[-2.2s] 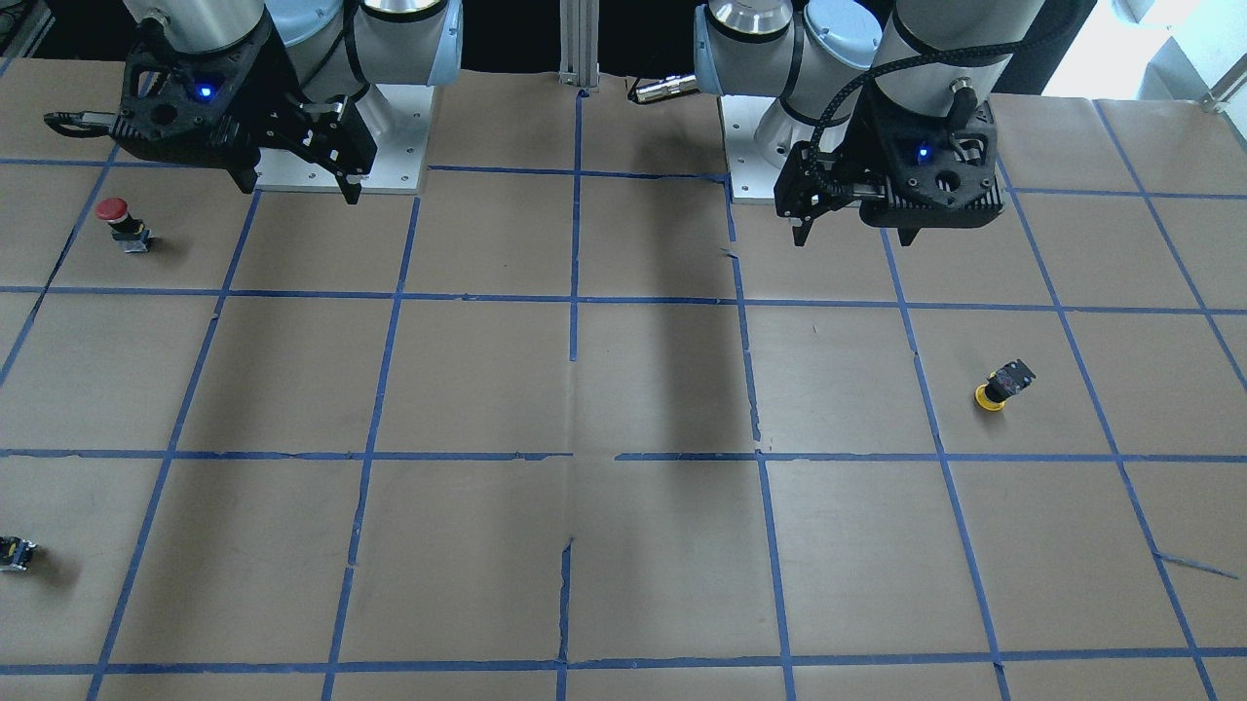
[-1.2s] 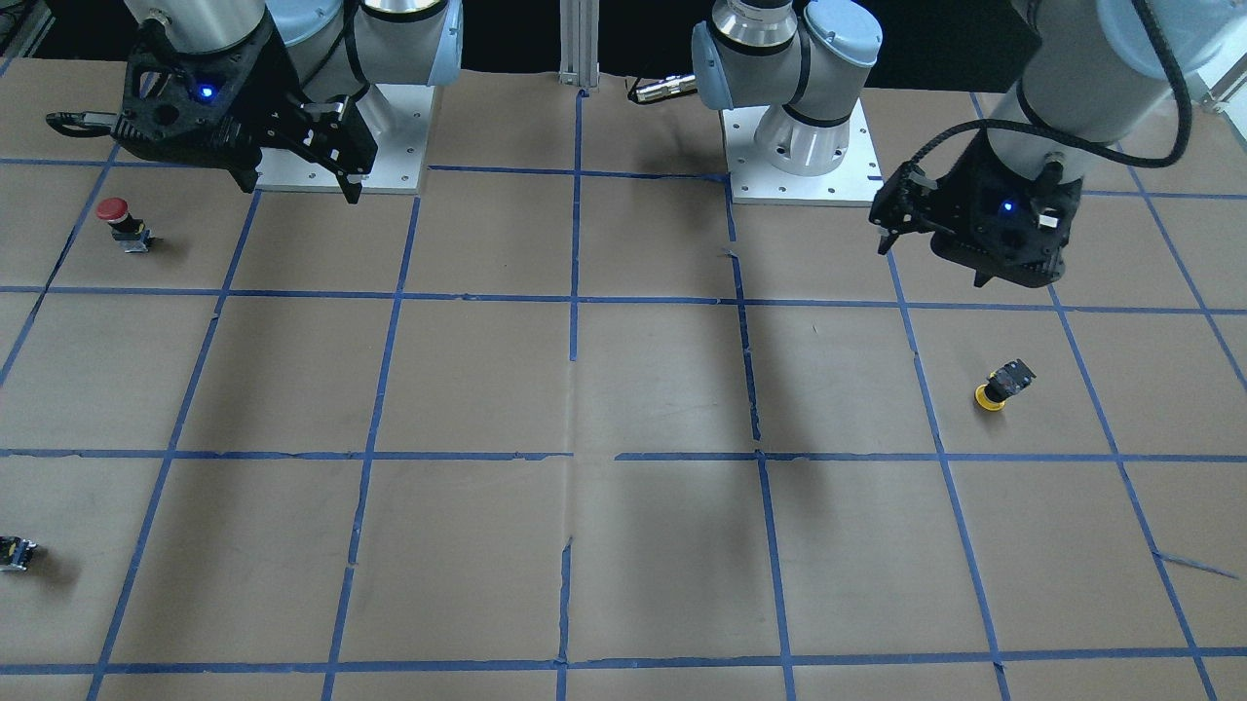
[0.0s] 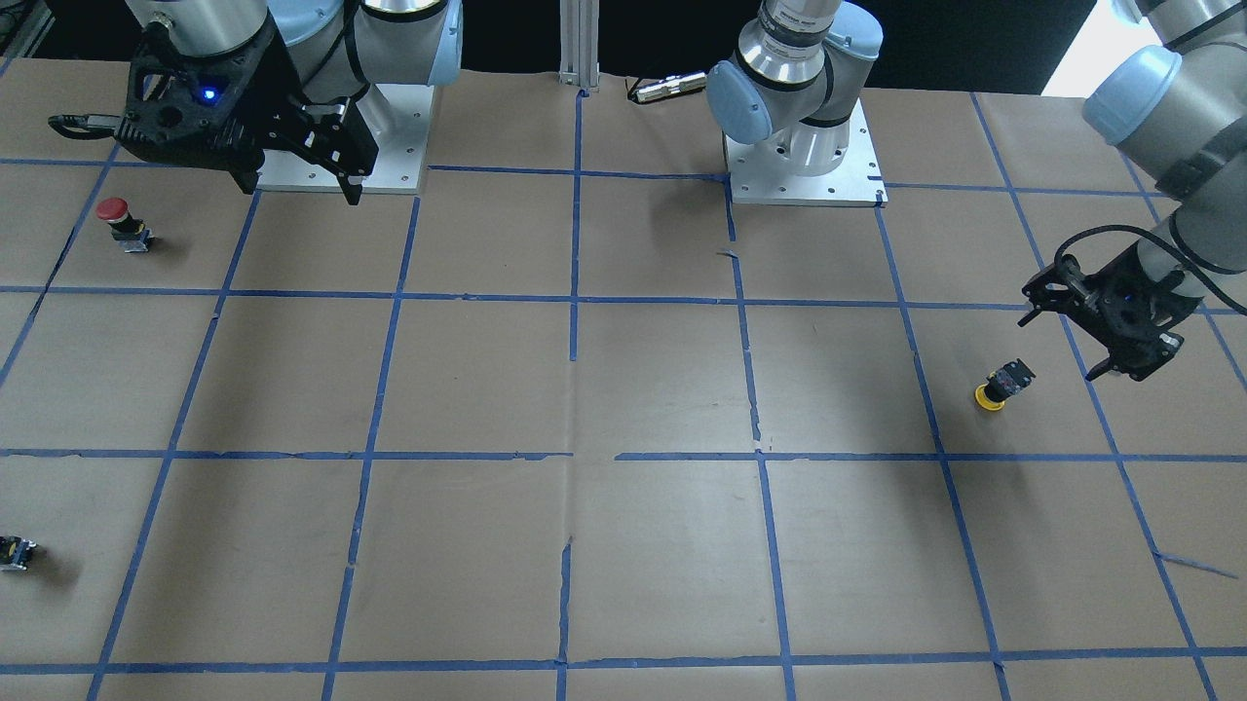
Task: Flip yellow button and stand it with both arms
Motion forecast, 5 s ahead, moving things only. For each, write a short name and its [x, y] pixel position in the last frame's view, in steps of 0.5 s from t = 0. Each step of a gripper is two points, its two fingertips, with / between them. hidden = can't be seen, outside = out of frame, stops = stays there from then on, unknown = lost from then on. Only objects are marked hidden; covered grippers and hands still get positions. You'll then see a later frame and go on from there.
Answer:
yellow push button: [1003, 386] [1003, 386] [1003, 386] [1003, 386] [1003, 386] [975, 375] [945, 363] [830, 298] [659, 199] [593, 137] [545, 80]
robot's left gripper: [1083, 372]/[1021, 323] [1063, 391]/[1007, 342] [1050, 398]/[999, 349] [1039, 403]/[994, 353] [1031, 403]/[990, 356] [1020, 397]/[998, 370] [988, 380]/[968, 356] [851, 326]/[831, 300] [678, 214]/[661, 181] [561, 102]/[549, 58] [545, 80]/[536, 32]
robot's right gripper: [352, 198]/[257, 189] [352, 195]/[258, 185] [355, 188]/[262, 177] [360, 186]/[267, 176] [360, 184]/[267, 175] [357, 175]/[264, 167] [359, 171]/[266, 164] [354, 164]/[263, 152] [382, 176]/[334, 147] [434, 144]/[416, 112] [420, 116]/[424, 77]

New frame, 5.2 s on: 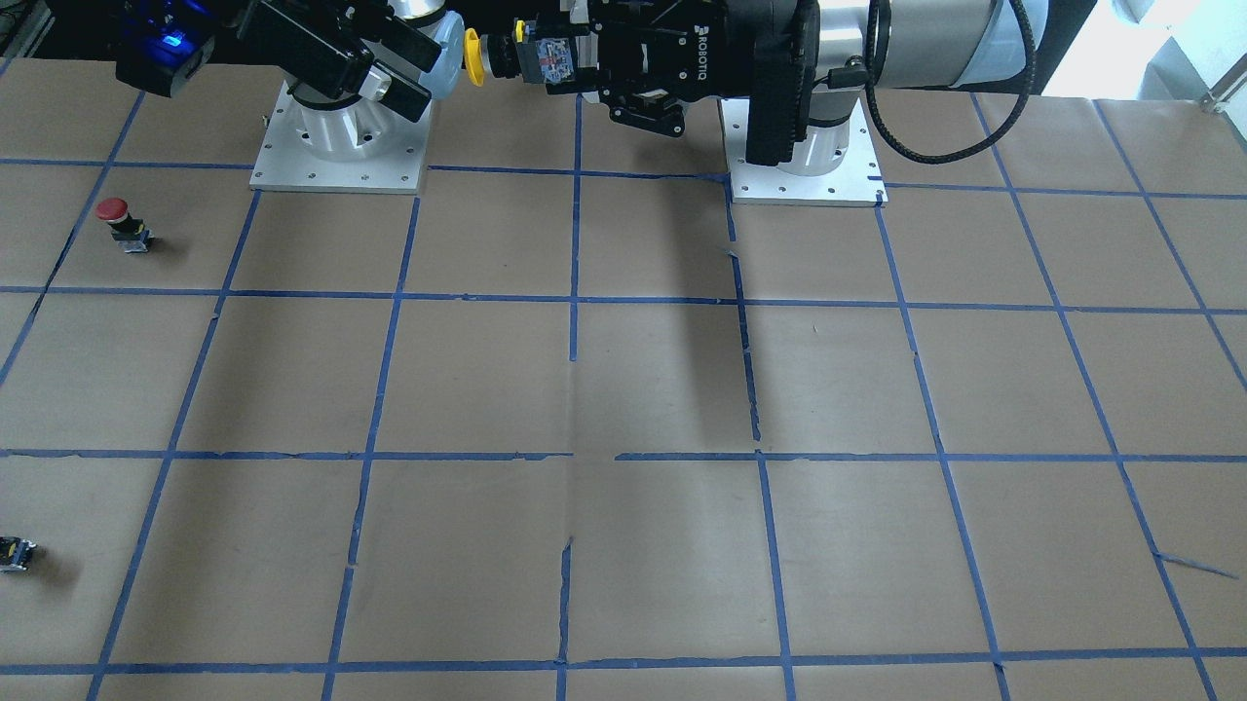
yellow push button: [522, 55] [522, 54] [522, 53] [521, 50] [514, 52] [501, 58] [488, 64] [427, 113] [335, 191] [243, 268] [188, 299]
robot's left gripper: [545, 80]/[535, 33] [545, 83]/[536, 36] [545, 76]/[535, 28] [544, 72]/[534, 24] [544, 70]/[534, 21] [549, 76]/[536, 9] [574, 106]/[550, 5] [692, 201]/[633, 140] [864, 244]/[774, 221] [884, 279]/[792, 281] [865, 278]/[774, 278]
robot's right gripper: [425, 108]/[436, 62] [442, 111]/[452, 59] [459, 108]/[469, 53] [484, 90]/[491, 36] [496, 84]/[500, 46] [501, 67]/[504, 45] [489, 77]/[492, 55] [363, 158]/[365, 139] [281, 218]/[269, 201] [226, 290]/[210, 271] [170, 344]/[156, 321]

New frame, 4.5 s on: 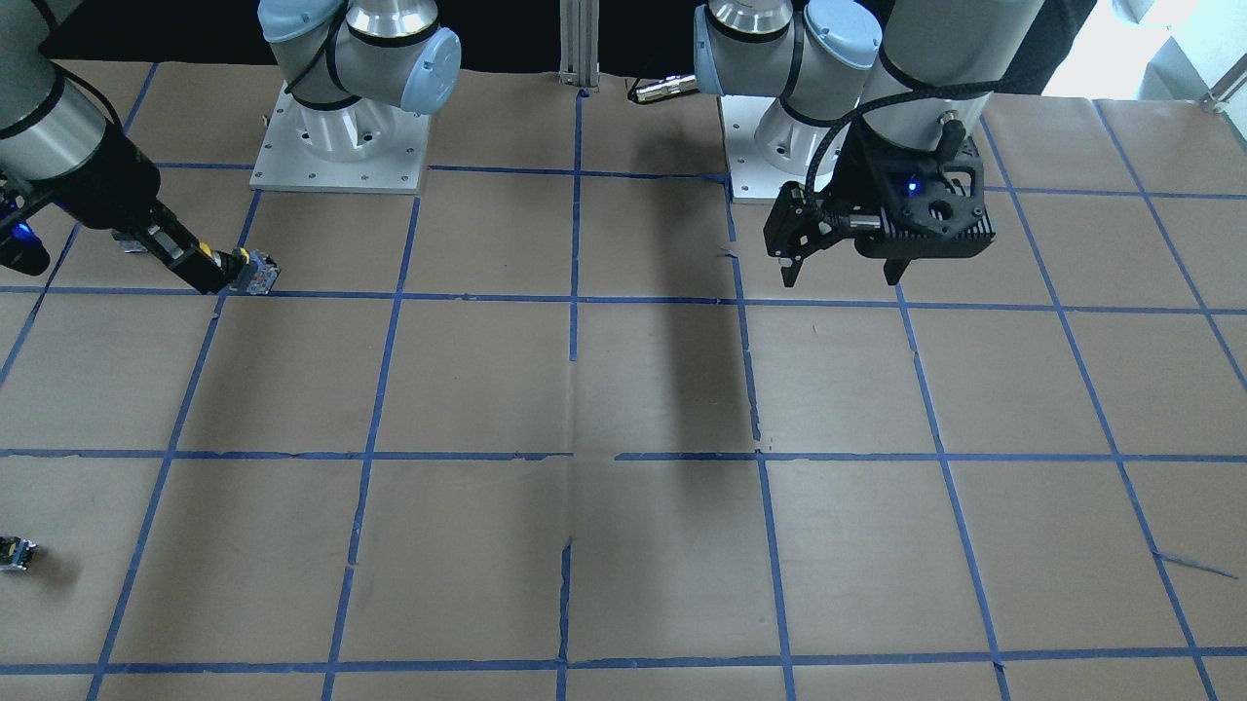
yellow push button: [242, 269] [187, 300] [133, 330] [83, 359] [73, 369] [65, 375] stops
robot's left gripper: [884, 280]/[791, 281] [865, 277]/[775, 278] [886, 255]/[794, 252] [883, 265]/[791, 261] [878, 270]/[786, 266] [877, 282]/[785, 278] [875, 298]/[783, 293] [873, 294]/[782, 290] [872, 300]/[781, 295] [870, 301]/[780, 296] [862, 292]/[772, 286]
robot's right gripper: [226, 290]/[210, 272] [169, 344]/[155, 322] [94, 354]/[83, 328] [61, 376]/[55, 349] [58, 386]/[55, 359] [41, 387]/[39, 359] [37, 403]/[31, 337] [33, 402]/[8, 335] [75, 369]/[27, 311] [226, 285]/[155, 246] [319, 236]/[228, 221]

